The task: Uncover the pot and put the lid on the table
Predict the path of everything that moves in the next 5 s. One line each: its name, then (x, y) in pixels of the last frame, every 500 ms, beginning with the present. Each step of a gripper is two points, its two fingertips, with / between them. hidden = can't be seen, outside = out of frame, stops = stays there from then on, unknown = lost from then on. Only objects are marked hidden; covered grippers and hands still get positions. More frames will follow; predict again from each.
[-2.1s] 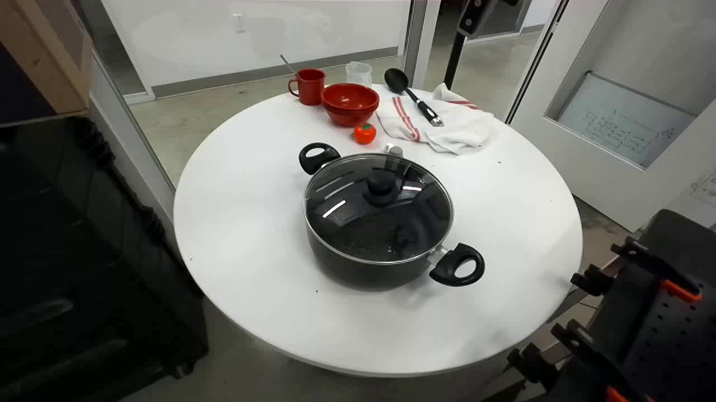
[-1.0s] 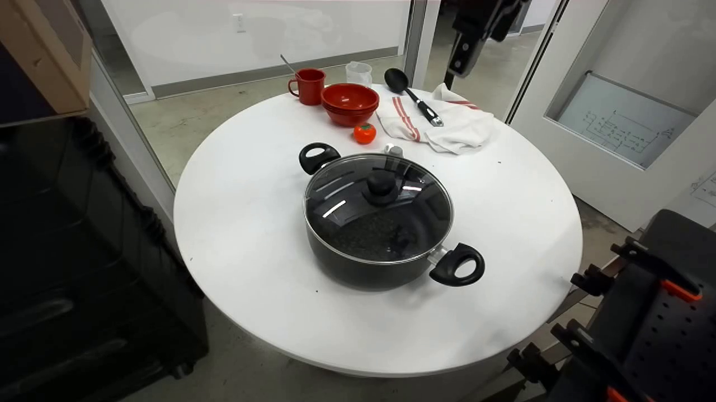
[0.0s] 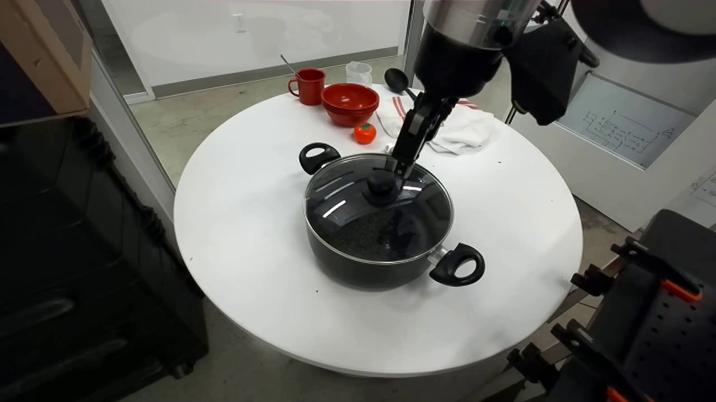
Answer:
gripper: (425, 136)/(401, 173) (408, 155)/(385, 190) (379, 169)/(355, 202) (391, 170)/(370, 199) (405, 169)/(384, 196) (396, 180)/(387, 191) (390, 176)/(382, 185) (403, 165)/(379, 193) (396, 162)/(368, 196) (389, 158)/(360, 191) (389, 168)/(369, 191)

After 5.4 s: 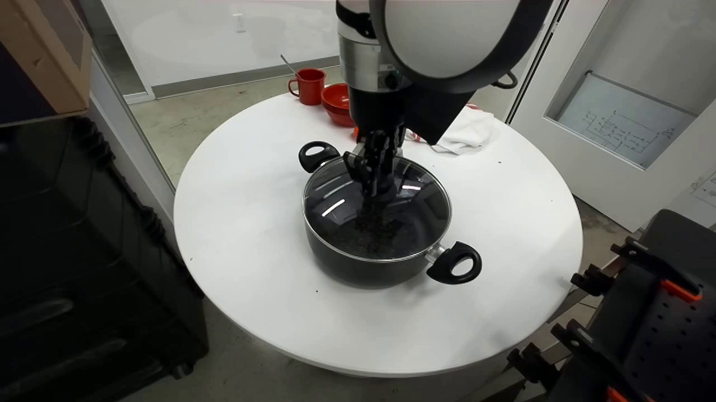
glass lid with black knob: (377, 205) (366, 190) (372, 140) (438, 88) (504, 107) (547, 138) (547, 162) (531, 172) (515, 179) (510, 184) (510, 187)
gripper: (384, 175)/(370, 193) (377, 158)/(361, 176) (380, 104)/(361, 120) (449, 56)/(429, 68) (515, 75)/(495, 87) (560, 113)/(540, 124) (564, 137)/(546, 147) (523, 161)/(508, 170) (521, 160)/(507, 167) (517, 175)/(504, 183) (512, 177)/(501, 187)

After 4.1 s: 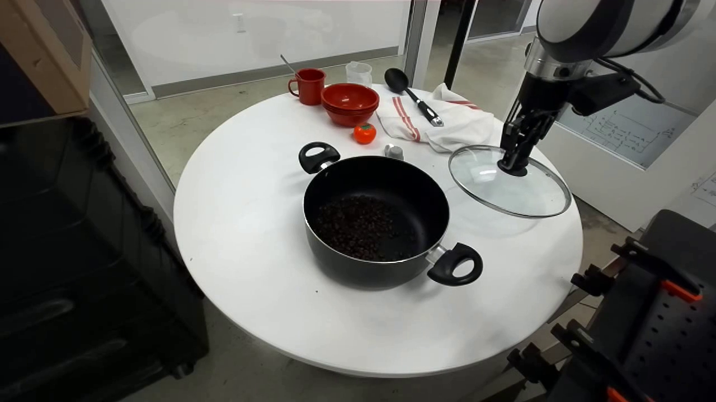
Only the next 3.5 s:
glass lid with black knob: (510, 181) (510, 185) (510, 188) (510, 192) stops
gripper: (522, 161)/(508, 168) (514, 179)/(502, 188) (514, 174)/(503, 184) (518, 171)/(508, 183) (518, 174)/(509, 187) (519, 168)/(501, 190) (497, 132)/(477, 156) (472, 107)/(452, 140)

